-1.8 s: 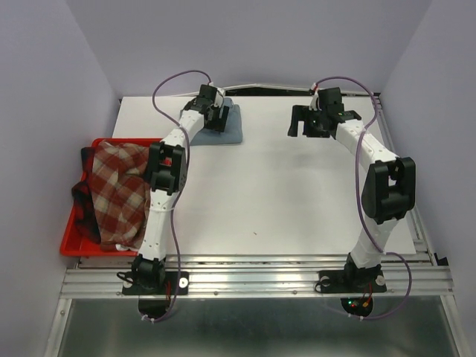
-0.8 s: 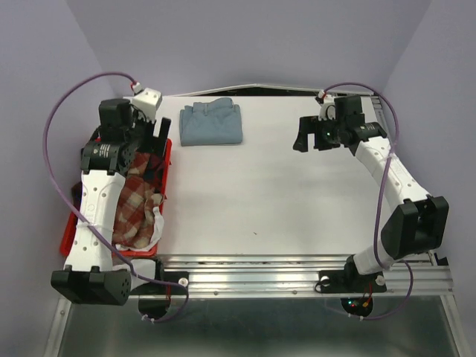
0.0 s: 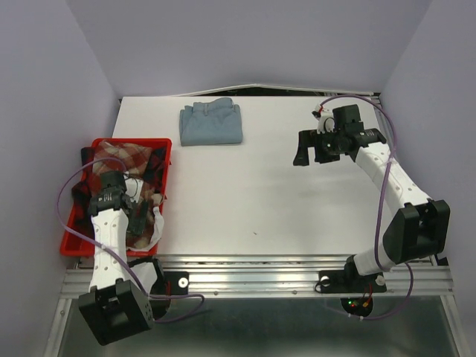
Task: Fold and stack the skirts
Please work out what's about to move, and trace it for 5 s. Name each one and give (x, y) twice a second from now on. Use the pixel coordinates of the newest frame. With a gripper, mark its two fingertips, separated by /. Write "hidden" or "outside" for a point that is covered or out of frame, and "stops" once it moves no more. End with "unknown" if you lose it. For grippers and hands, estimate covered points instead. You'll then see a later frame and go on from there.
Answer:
red and beige plaid skirt: (126, 195) (126, 194) (127, 191) (128, 176) (151, 150) (220, 154) (242, 189) (248, 190) (251, 188) stops
robot's left gripper: (107, 228)/(134, 233) (121, 238)/(125, 239) (104, 200)/(104, 200) (80, 128)/(80, 128) (149, 83)/(149, 83) (233, 101)/(233, 101) (283, 166)/(283, 166) (271, 156)/(278, 168) (242, 215)/(247, 235) (247, 228)/(245, 250) (248, 233)/(245, 244)
robot's right gripper: (294, 162)/(314, 159) (295, 162)/(316, 159) (295, 159)/(316, 156) (295, 155)/(316, 152) (296, 152)/(317, 149) (300, 150)/(323, 147) (328, 156)/(353, 151) (317, 169)/(335, 164) (303, 187)/(318, 180) (318, 202)/(333, 197) (318, 200)/(325, 197)

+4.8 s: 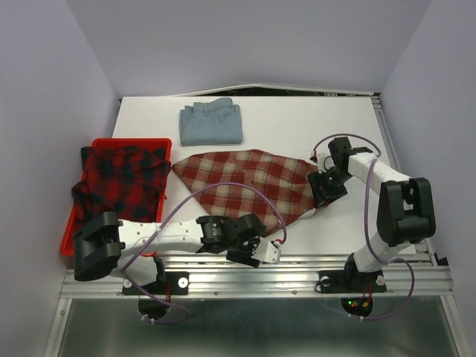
red and beige plaid skirt: (251, 188) (252, 188) (250, 187) (240, 188) (250, 188) (255, 189) (254, 189) (252, 189) (238, 187) (232, 186) (232, 186)
robot's left gripper: (249, 232)/(244, 253) (247, 233)/(247, 233) (247, 183)/(247, 183) (227, 179)/(227, 181) (243, 179)/(243, 204) (269, 197)/(268, 218) (268, 191)/(270, 198) (268, 200)/(268, 200) (228, 173)/(228, 173) (213, 178)/(213, 178) (213, 181)/(213, 181)
robot's right gripper: (315, 206)/(328, 202) (322, 196)/(322, 196) (328, 180)/(328, 180) (322, 179)/(322, 179) (315, 170)/(315, 170) (315, 173)/(315, 173) (316, 176)/(316, 176) (318, 176)/(318, 176) (311, 161)/(331, 157) (310, 167)/(321, 155) (291, 138)/(298, 134)

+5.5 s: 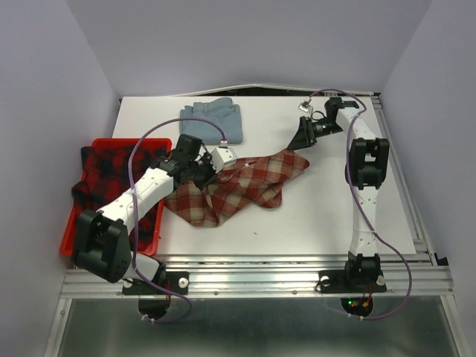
red and beige plaid skirt: (232, 186) (232, 190) (263, 173) (293, 156) (301, 145) (308, 133) (315, 134) (321, 130) (325, 122) (335, 90) (332, 94)
robot's left gripper: (215, 181)/(215, 181) (213, 179)/(213, 179) (217, 134)/(217, 134) (233, 116)/(233, 116) (264, 65)/(264, 65) (270, 65)/(270, 65) (264, 146)/(264, 146) (257, 75)/(257, 75) (269, 72)/(269, 72) (283, 50)/(283, 50) (268, 82)/(268, 82)
robot's right gripper: (287, 149)/(289, 150) (287, 159)/(287, 159) (339, 111)/(339, 111) (362, 101)/(362, 101) (378, 72)/(378, 72) (393, 56)/(393, 56) (370, 135)/(370, 135) (417, 51)/(417, 51) (403, 59)/(403, 59) (414, 43)/(414, 43) (395, 79)/(395, 79)

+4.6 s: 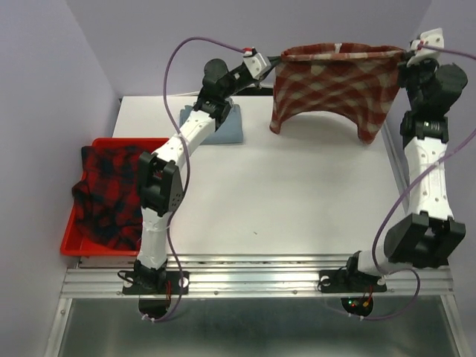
red and beige plaid skirt: (337, 84) (331, 97) (325, 109) (330, 86) (326, 122) (322, 158) (320, 175) (320, 175) (320, 175) (323, 176) (328, 176)
robot's left gripper: (278, 58)/(278, 58) (267, 78)/(267, 78) (270, 62)/(270, 62) (277, 47)/(277, 47) (248, 160)/(247, 171) (249, 130)/(256, 149) (240, 134)/(252, 137) (213, 115)/(229, 114) (194, 109)/(212, 108) (196, 112)/(214, 110) (207, 119)/(226, 119)
robot's right gripper: (410, 53)/(410, 53) (400, 69)/(400, 69) (399, 51)/(399, 51) (408, 30)/(408, 30) (358, 171)/(359, 170) (368, 155)/(387, 134) (333, 128)/(344, 120) (261, 126)/(269, 122) (248, 144)/(257, 139) (269, 134)/(269, 134) (306, 138)/(320, 139)

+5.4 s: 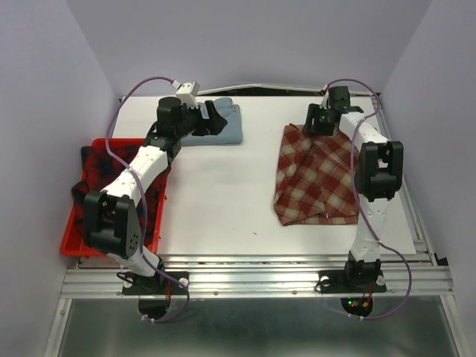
robot's left gripper: (207, 121)/(227, 121) (207, 122)/(227, 122) (208, 132)/(227, 133) (248, 150)/(266, 160) (290, 187)/(299, 204) (308, 206)/(311, 227) (305, 207)/(307, 218) (309, 203)/(311, 219) (309, 206)/(310, 209) (306, 216)/(306, 216) (294, 218)/(296, 232)
robot's right gripper: (303, 132)/(316, 134) (303, 132)/(303, 132) (259, 114)/(271, 118) (332, 139)/(340, 137) (347, 179)/(350, 178) (347, 180)/(350, 179) (347, 180)/(350, 179) (347, 180)/(350, 179) (348, 180)/(351, 179) stops

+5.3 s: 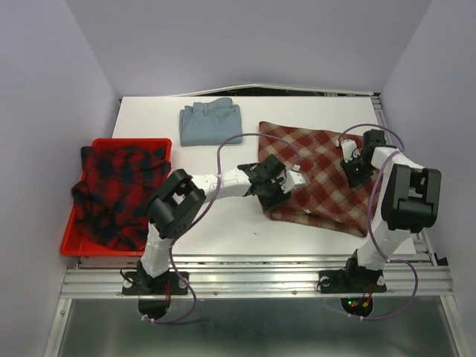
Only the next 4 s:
red and beige plaid skirt: (321, 177) (321, 178) (322, 182) (310, 187) (292, 190) (292, 190) (292, 190) (292, 189) (288, 171)
robot's left gripper: (271, 198)/(276, 209) (258, 160)/(265, 171) (280, 160)/(286, 173) (273, 193)/(278, 201) (255, 165)/(260, 176) (247, 111)/(257, 122) (247, 131)/(256, 141) (251, 140)/(251, 141) (252, 117)/(252, 117)
robot's right gripper: (352, 188)/(354, 187) (337, 176)/(340, 174) (347, 197)/(349, 195) (332, 216)/(334, 214) (323, 168)/(325, 166) (319, 129)/(330, 123) (321, 138)/(329, 130) (327, 133)/(327, 133) (334, 110)/(334, 110)

